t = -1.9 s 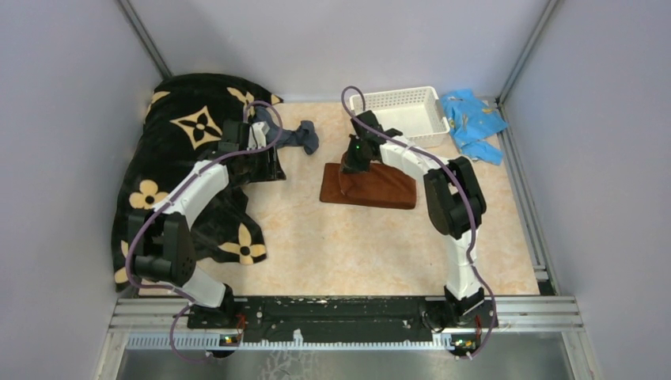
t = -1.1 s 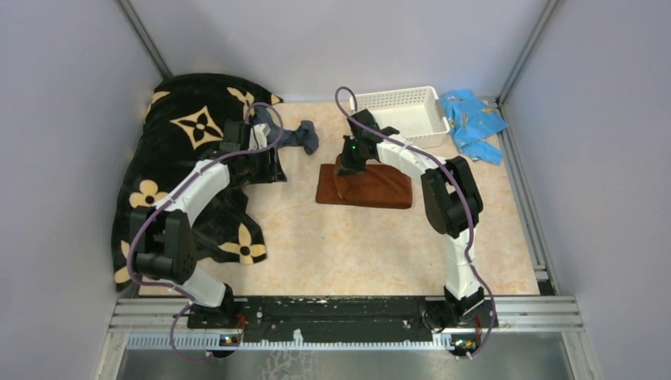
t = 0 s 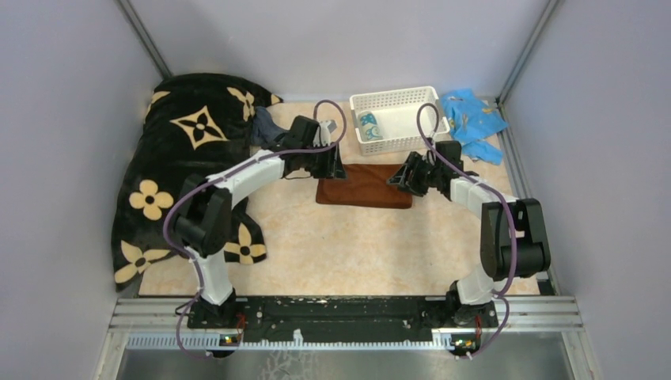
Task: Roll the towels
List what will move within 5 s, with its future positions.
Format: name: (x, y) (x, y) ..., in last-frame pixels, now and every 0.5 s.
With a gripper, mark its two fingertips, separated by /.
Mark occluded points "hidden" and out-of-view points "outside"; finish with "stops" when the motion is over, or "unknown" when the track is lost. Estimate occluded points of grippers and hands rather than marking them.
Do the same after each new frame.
brown towel: (364, 186) (353, 194) (343, 202) (343, 202) (341, 202) (340, 202) (339, 209) stops
robot's left gripper: (338, 177)/(347, 177) (320, 198)/(324, 197) (305, 203)/(315, 200) (306, 189)/(314, 186) (297, 189)/(305, 185) (287, 202)/(299, 198) (304, 187)/(313, 186) (300, 172)/(314, 173) (296, 203)/(309, 202) (328, 174)/(340, 175) (313, 181)/(327, 182)
robot's right gripper: (388, 182)/(397, 187) (390, 198)/(399, 204) (382, 190)/(391, 196) (375, 174)/(381, 181) (377, 177)/(384, 183) (373, 195)/(384, 197) (352, 230)/(361, 227) (361, 223)/(375, 219) (370, 234)/(381, 232) (345, 254)/(355, 249) (347, 241)/(359, 235)

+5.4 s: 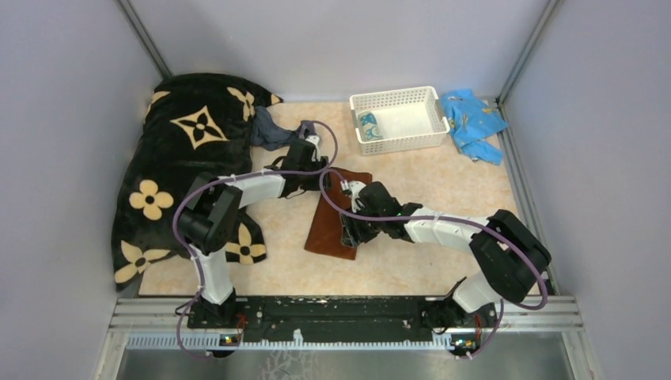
brown towel: (339, 213) (339, 209) (339, 203) (338, 199) (337, 199) (336, 202) (335, 208) stops
robot's left gripper: (320, 185)/(332, 185) (332, 164)/(337, 165) (321, 163)/(335, 165) (287, 177)/(303, 174) (277, 207)/(293, 202) (281, 226)/(295, 218) (294, 236)/(306, 225) (299, 242)/(308, 232) (293, 236)/(297, 232) (290, 231)/(293, 228) (279, 229)/(294, 219)
robot's right gripper: (342, 241)/(353, 235) (333, 243)/(344, 236) (330, 239)/(342, 228) (327, 248)/(337, 234) (329, 249)/(336, 236) (328, 241)/(329, 240) (322, 246)/(323, 246) (321, 248)/(322, 247) (320, 250)/(321, 250) (321, 247)/(321, 246) (327, 248)/(328, 248)

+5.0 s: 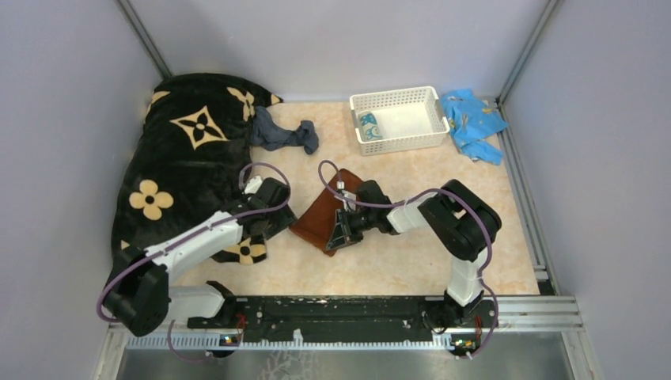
robot's left gripper: (279, 229)/(294, 219) (279, 244)/(294, 236) (288, 240)/(303, 232) (291, 236)/(304, 227) (296, 231)/(308, 222) (297, 231)/(309, 222) (300, 227)/(312, 219) (282, 231)/(299, 219) (285, 243)/(301, 232) (292, 236)/(308, 225) (297, 228)/(310, 218)
robot's right gripper: (327, 248)/(327, 248) (328, 247)/(329, 247) (328, 247)/(329, 247) (330, 236)/(334, 236) (320, 242)/(326, 235) (323, 246)/(330, 236) (330, 238)/(333, 235) (321, 249)/(321, 249) (325, 245)/(326, 245) stops

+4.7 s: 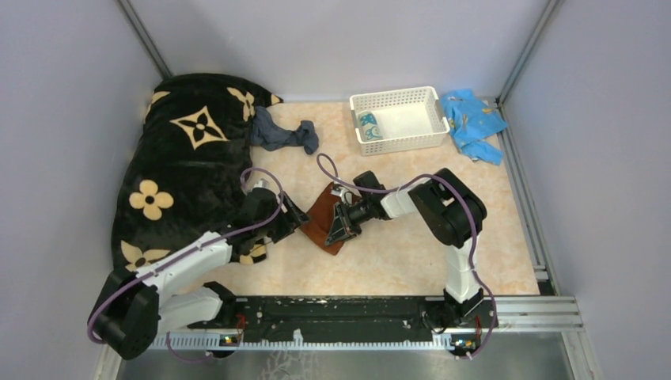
robot's left gripper: (294, 229)/(310, 218) (298, 228)/(307, 221) (306, 222)/(311, 218) (306, 222)/(312, 219) (306, 222)/(312, 219) (301, 223)/(311, 218) (285, 220)/(301, 211) (295, 232)/(311, 222) (304, 228)/(315, 219) stops
robot's right gripper: (327, 244)/(327, 244) (327, 244)/(328, 244) (329, 234)/(336, 231) (321, 244)/(330, 229) (328, 244)/(336, 230) (332, 238)/(333, 237) (330, 241)/(331, 240) (329, 243)/(329, 243) (329, 242)/(331, 242) (332, 243)/(345, 231) (320, 251)/(330, 234)

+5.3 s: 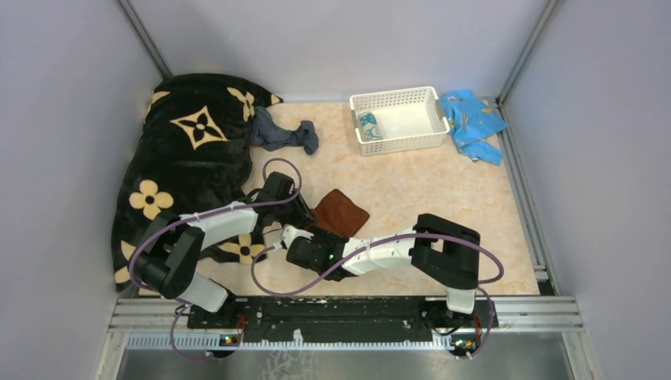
brown towel: (334, 223) (334, 223) (330, 227) (329, 229) (329, 229) stops
robot's left gripper: (307, 226)/(317, 220) (298, 229)/(313, 220) (284, 225)/(302, 216) (297, 230)/(313, 221) (305, 228)/(316, 222) (306, 228)/(317, 221) (306, 228)/(318, 221) (296, 227)/(314, 217) (292, 236)/(309, 224) (304, 232)/(316, 223) (308, 230)/(319, 223)

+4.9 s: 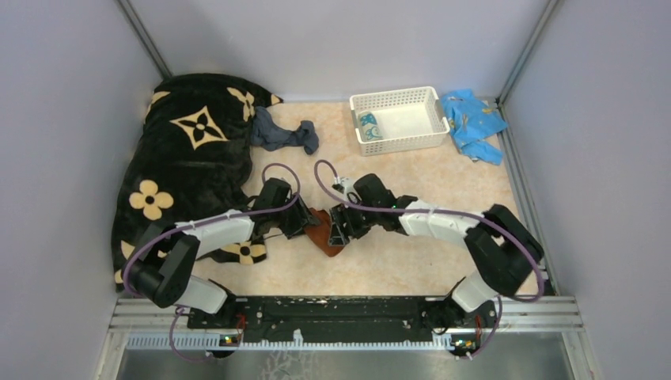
brown towel: (326, 233) (326, 233) (325, 233) (321, 233) (320, 234) (320, 235) (327, 223) (347, 189) (367, 155) hidden hidden
robot's left gripper: (308, 231)/(319, 223) (308, 230)/(320, 223) (308, 230)/(321, 221) (300, 228)/(317, 217) (308, 228)/(320, 220) (310, 228)/(320, 221) (310, 227)/(322, 220) (289, 198)/(306, 188) (243, 169)/(266, 161) (237, 172)/(262, 166) (234, 173)/(259, 167)
robot's right gripper: (329, 242)/(342, 234) (313, 247)/(326, 226) (325, 245)/(332, 232) (328, 242)/(334, 235) (326, 245)/(332, 238) (322, 248)/(333, 232) (325, 244)/(332, 233) (338, 240)/(345, 231) (373, 165)/(383, 159) (408, 119)/(418, 115) (396, 131)/(404, 126)

